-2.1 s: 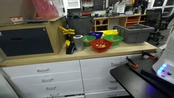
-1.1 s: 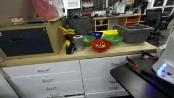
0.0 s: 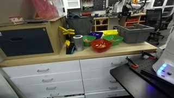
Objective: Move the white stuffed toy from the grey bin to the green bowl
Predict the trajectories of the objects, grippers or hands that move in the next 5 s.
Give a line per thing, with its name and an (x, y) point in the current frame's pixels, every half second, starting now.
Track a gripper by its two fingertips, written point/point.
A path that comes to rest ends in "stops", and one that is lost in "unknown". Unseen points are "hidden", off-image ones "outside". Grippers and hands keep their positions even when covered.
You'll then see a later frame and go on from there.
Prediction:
gripper: (126, 22)/(119, 22) (128, 22)/(122, 22) (129, 24)/(122, 24) (130, 25)/(124, 26) (133, 27)/(126, 28) (130, 31)/(124, 32) (127, 31)/(121, 32) (128, 32)/(121, 33) (127, 34)/(121, 34) (127, 34)/(121, 34) (125, 35)/(123, 34)

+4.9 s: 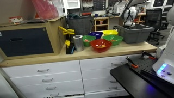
gripper: (125, 34)/(123, 34) (124, 35)/(124, 35) (123, 29)/(123, 29) (124, 29)/(122, 29) (127, 30)/(121, 30) (127, 31)/(120, 31) (126, 31)/(120, 30) (126, 31)/(120, 30) (126, 33)/(120, 31) (126, 35)/(120, 33) (122, 35)/(120, 34)

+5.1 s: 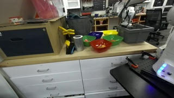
white stuffed toy: hidden hidden hidden hidden hidden (120, 21) (116, 22) (115, 25) (114, 28) (115, 31) (115, 34)
gripper: (122, 35)/(120, 34) (121, 33)/(121, 33) (122, 31)/(122, 31) (125, 25)/(124, 25) (123, 21)/(123, 21) (120, 20)/(120, 20) (115, 21)/(115, 21) (114, 24)/(114, 24) (113, 28)/(113, 28) (114, 30)/(114, 30) (114, 34)/(114, 34)

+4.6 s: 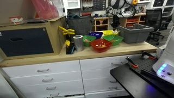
white stuffed toy: (116, 32) (115, 35) (113, 37) (111, 39) (110, 41) stops
gripper: (114, 31)/(114, 31) (114, 34)/(114, 34) (112, 35)/(112, 35) (111, 35)/(109, 35) (114, 31)/(110, 32) (118, 27)/(114, 28) (123, 28)/(117, 29) (122, 28)/(117, 29) (123, 28)/(117, 29) (123, 28)/(117, 28) (117, 21)/(111, 21)

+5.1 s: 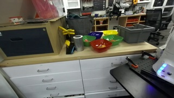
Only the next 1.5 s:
gripper: (117, 20)/(110, 20) (116, 15)/(110, 16) (118, 10)/(111, 11) (118, 7)/(111, 8)

